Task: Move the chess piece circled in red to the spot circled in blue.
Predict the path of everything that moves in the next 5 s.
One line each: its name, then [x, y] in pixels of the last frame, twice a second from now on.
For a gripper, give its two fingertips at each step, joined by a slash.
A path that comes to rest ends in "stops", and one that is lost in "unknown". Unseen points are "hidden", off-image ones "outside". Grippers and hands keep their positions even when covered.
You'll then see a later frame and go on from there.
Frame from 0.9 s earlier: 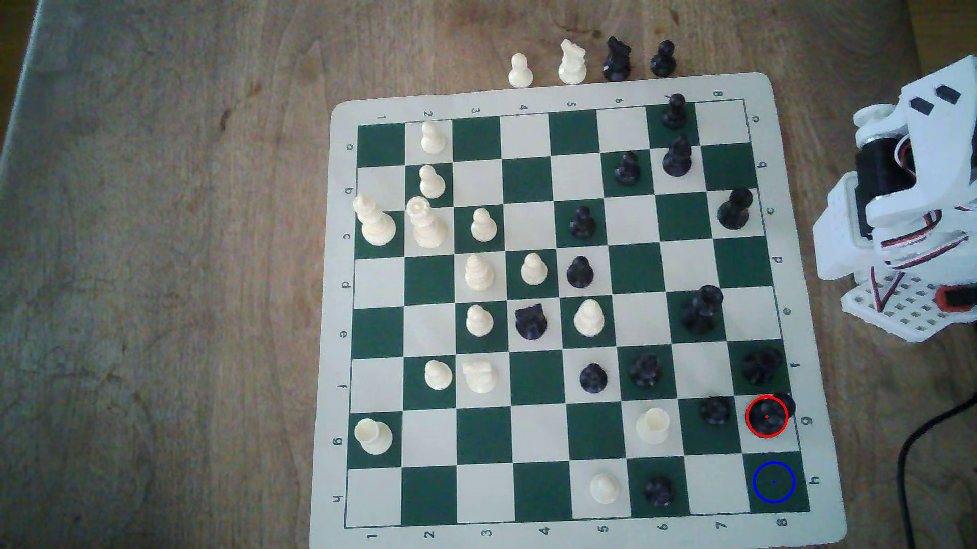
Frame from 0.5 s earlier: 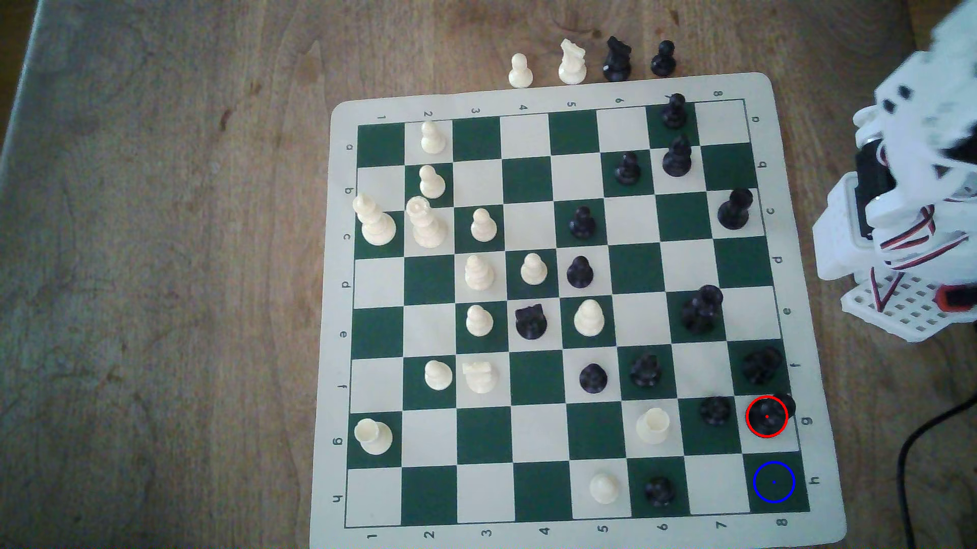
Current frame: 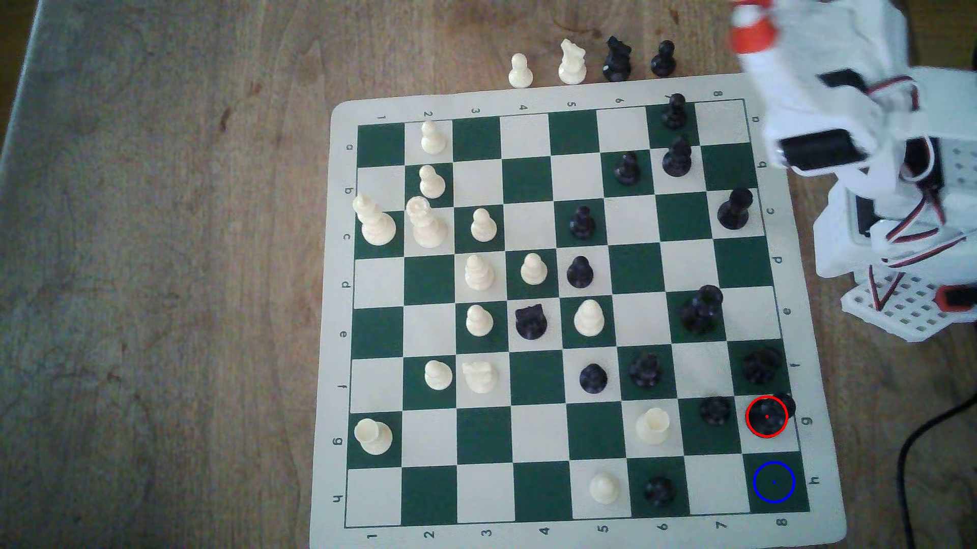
gripper: [738, 47]/[738, 46] [649, 151]/[649, 151] [682, 281]/[680, 277] [770, 345]/[750, 323] [790, 388]/[770, 370] [793, 406]/[767, 384] [780, 419]/[755, 397] [780, 416]/[761, 399] [785, 416]/[766, 400] [785, 422]/[771, 411] [796, 443]/[782, 431]

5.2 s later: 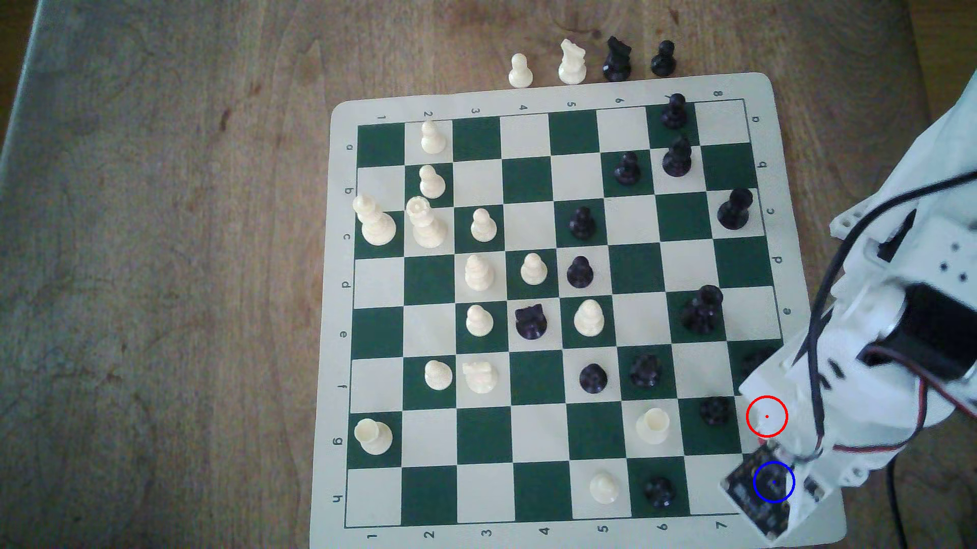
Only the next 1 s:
gripper: [791, 464]/[777, 452] [793, 477]/[779, 466] [792, 489]/[778, 479]

